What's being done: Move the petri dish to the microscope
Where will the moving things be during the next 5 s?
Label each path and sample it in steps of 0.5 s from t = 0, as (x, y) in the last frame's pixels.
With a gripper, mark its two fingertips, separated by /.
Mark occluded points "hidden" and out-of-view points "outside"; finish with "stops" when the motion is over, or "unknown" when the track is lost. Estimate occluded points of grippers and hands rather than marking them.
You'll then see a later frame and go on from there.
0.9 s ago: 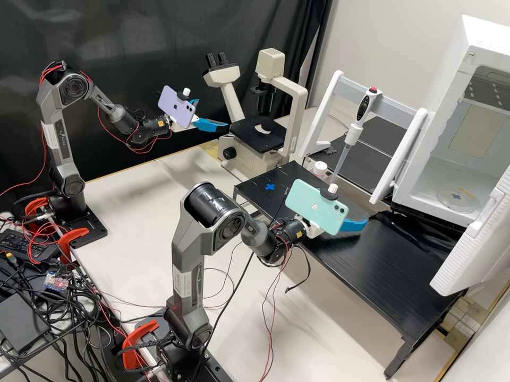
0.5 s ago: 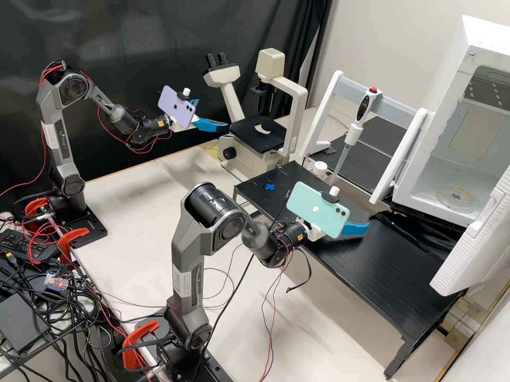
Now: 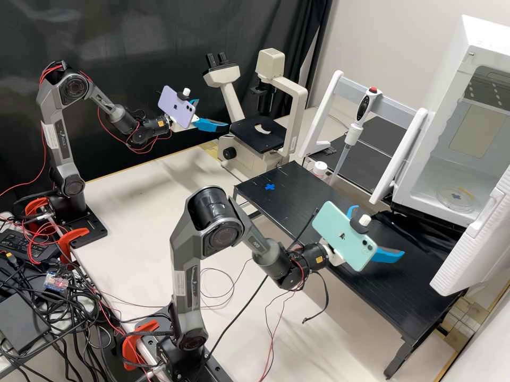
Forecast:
clear petri dish: (457, 198) (457, 198) (457, 198) (457, 198) (457, 198) (457, 198) (457, 198) (457, 199) (450, 208) (421, 198) (347, 163)
robot's right gripper: (400, 254)/(362, 212) (452, 242)/(411, 199) (481, 224)/(439, 183) (488, 211)/(443, 177) (486, 216)/(442, 183) (476, 211)/(439, 184) (475, 210)/(438, 184) (478, 211)/(440, 185) (482, 225)/(444, 195) (457, 220)/(418, 188) (369, 170)/(326, 148)

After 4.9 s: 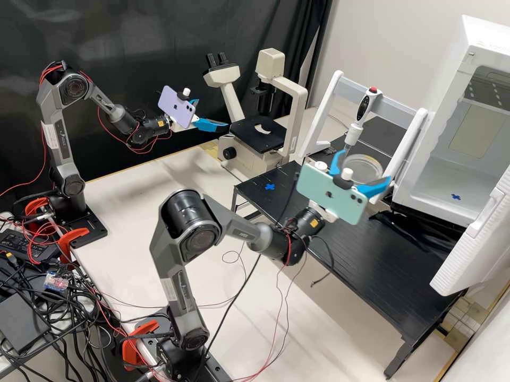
clear petri dish: (362, 170) (290, 135) hidden hidden hidden hidden hidden hidden hidden (259, 128) (259, 128)
robot's right gripper: (387, 181)/(346, 156) (315, 137)/(273, 125) (282, 124)/(242, 118) (279, 120)/(243, 113) (280, 132)/(247, 124) (279, 130)/(246, 121) (276, 138)/(245, 129) (278, 141)/(240, 130) (279, 142)/(240, 133) (278, 145)/(236, 135) (296, 147)/(250, 133)

